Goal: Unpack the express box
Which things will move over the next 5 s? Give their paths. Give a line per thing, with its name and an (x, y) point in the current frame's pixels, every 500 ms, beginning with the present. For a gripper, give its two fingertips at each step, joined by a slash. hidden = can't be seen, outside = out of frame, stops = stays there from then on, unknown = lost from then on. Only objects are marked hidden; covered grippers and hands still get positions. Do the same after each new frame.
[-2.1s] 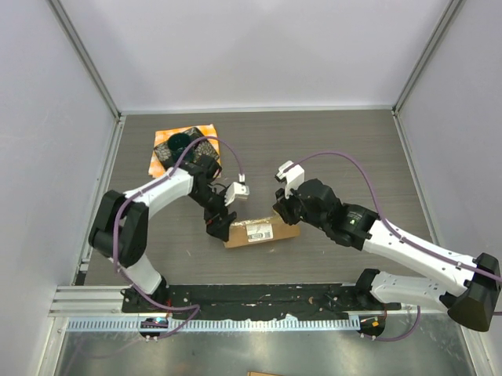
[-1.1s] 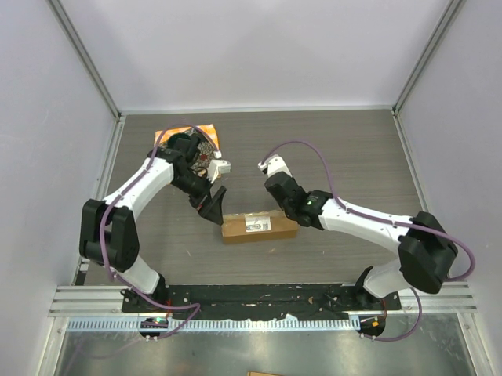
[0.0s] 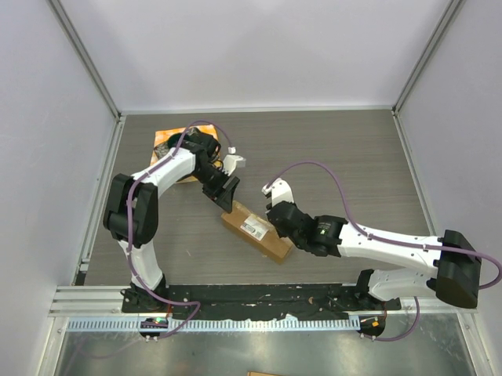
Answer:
robot's left gripper: (223, 204)/(231, 211) (229, 201)/(233, 206) (229, 202)/(235, 208) (233, 205)/(235, 208) stops
robot's right gripper: (276, 218)/(280, 216) (265, 194)/(270, 192) (244, 186)/(248, 183) (246, 196)/(250, 194) (245, 197)/(249, 194) (245, 197)/(249, 195) (245, 196)/(249, 194) (245, 194)/(248, 192) (244, 198)/(247, 195) stops

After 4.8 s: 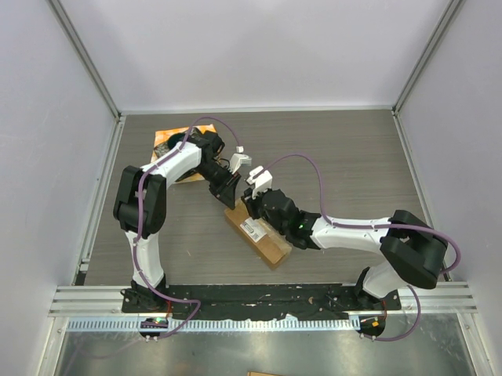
brown cardboard box with white label: (258, 233) (258, 238) (257, 240) (258, 240) (258, 243) (258, 248) (257, 254) (257, 258) (256, 259) (256, 259) (253, 256)
robot's left gripper: (234, 207)/(235, 208) (235, 209)/(236, 210) (236, 210)/(237, 211) (237, 205)/(239, 206) (240, 209)/(241, 210) (241, 211)/(242, 211) (245, 216)/(246, 216) (248, 219)/(249, 219) (248, 219)/(248, 219) (247, 219)/(248, 219) (242, 213)/(247, 216)
robot's right gripper: (244, 197)/(248, 195) (250, 203)/(254, 201) (248, 206)/(252, 204) (248, 206)/(252, 204) (247, 209)/(251, 207) (250, 210)/(254, 208) (255, 217)/(259, 215) (260, 223)/(265, 221) (262, 227)/(266, 224) (260, 228)/(264, 225) (257, 226)/(261, 224)

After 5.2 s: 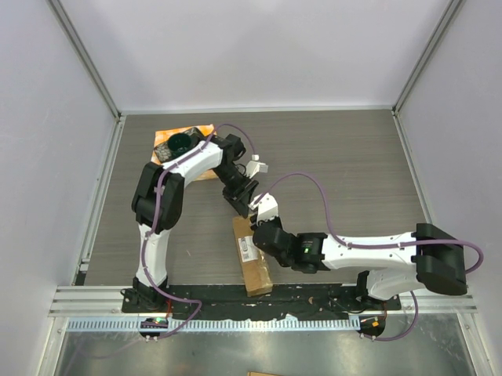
robot's left gripper: (243, 213)/(247, 216) (248, 201)/(252, 206) (246, 208)/(249, 212) (238, 206)/(242, 212) (229, 209)/(238, 219) (236, 218)/(240, 223) (239, 220)/(239, 220) (241, 224)/(242, 225) (241, 225)/(242, 225) (241, 225)/(241, 225) (230, 216)/(242, 223)
robot's right gripper: (256, 226)/(260, 224) (252, 223)/(257, 221) (250, 222)/(254, 220) (249, 223)/(254, 221) (249, 223)/(253, 221) (249, 223)/(253, 221) (250, 223)/(254, 221) (255, 229)/(259, 227) (269, 253)/(272, 250) (273, 255)/(276, 253) (271, 245)/(275, 242)

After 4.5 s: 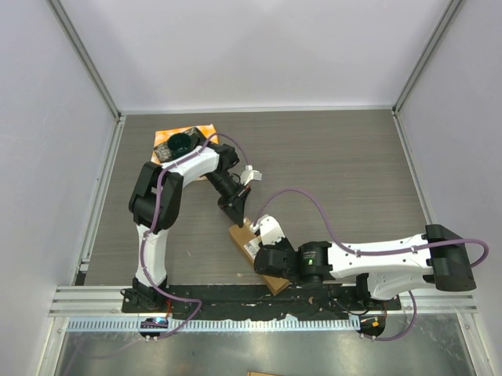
yellow utility knife: hidden hidden (258, 224) (253, 218) (258, 212) (260, 208) (262, 187) (261, 152) stops
robot's left gripper: (241, 225)/(241, 225) (229, 214)/(241, 221) (226, 161)/(229, 179) (239, 180)/(235, 205) (244, 197)/(240, 209) (245, 206)/(245, 207) (251, 192)/(251, 192) (245, 166)/(245, 166) stops
robot's right gripper: (273, 255)/(276, 253) (270, 242)/(274, 240) (264, 234)/(267, 232) (258, 228)/(260, 225) (264, 221)/(266, 217) (265, 219)/(267, 215) (270, 196)/(278, 187) (267, 176)/(286, 160) (247, 161)/(262, 146) (240, 158)/(248, 149) (240, 158)/(248, 149)

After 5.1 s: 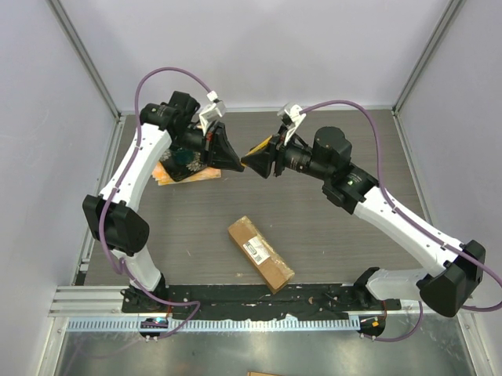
yellow utility knife: (259, 150) (262, 153) (257, 150) (252, 146) (253, 147) (253, 147) (253, 149) (253, 152) (253, 155) (258, 168) (265, 195)
robot's left gripper: (244, 168)/(244, 168) (244, 167)/(244, 167) (239, 164)/(239, 165) (236, 170)/(236, 170) (236, 172)/(236, 172) (235, 172)/(235, 172) (235, 172)/(235, 173) (236, 174)/(236, 174) (239, 177)/(239, 177) (238, 176)/(238, 181) (227, 205)/(231, 208)
robot's right gripper: (242, 160)/(250, 151) (250, 170)/(259, 158) (251, 174)/(262, 157) (244, 165)/(250, 152) (241, 164)/(246, 153) (246, 160)/(251, 149) (245, 163)/(248, 152) (241, 159)/(242, 153) (240, 159)/(241, 156) (251, 163)/(253, 160) (251, 217)/(254, 214)

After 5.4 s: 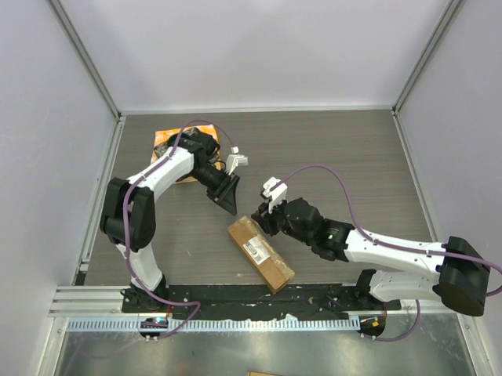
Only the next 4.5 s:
yellow utility knife: (266, 211) (264, 210) (262, 211) (261, 212) (259, 212) (258, 212) (257, 212) (258, 216) (260, 221) (262, 227)
robot's left gripper: (233, 210)/(237, 213) (236, 219)/(240, 221) (237, 222)/(239, 224) (238, 223)/(238, 224) stops
robot's right gripper: (253, 215)/(256, 212) (251, 212)/(254, 209) (249, 211)/(252, 208) (248, 211)/(251, 208) (247, 209)/(250, 206) (246, 210)/(249, 207) (245, 209)/(248, 207) (246, 213)/(250, 210) (249, 221)/(252, 218) (252, 225)/(255, 222)

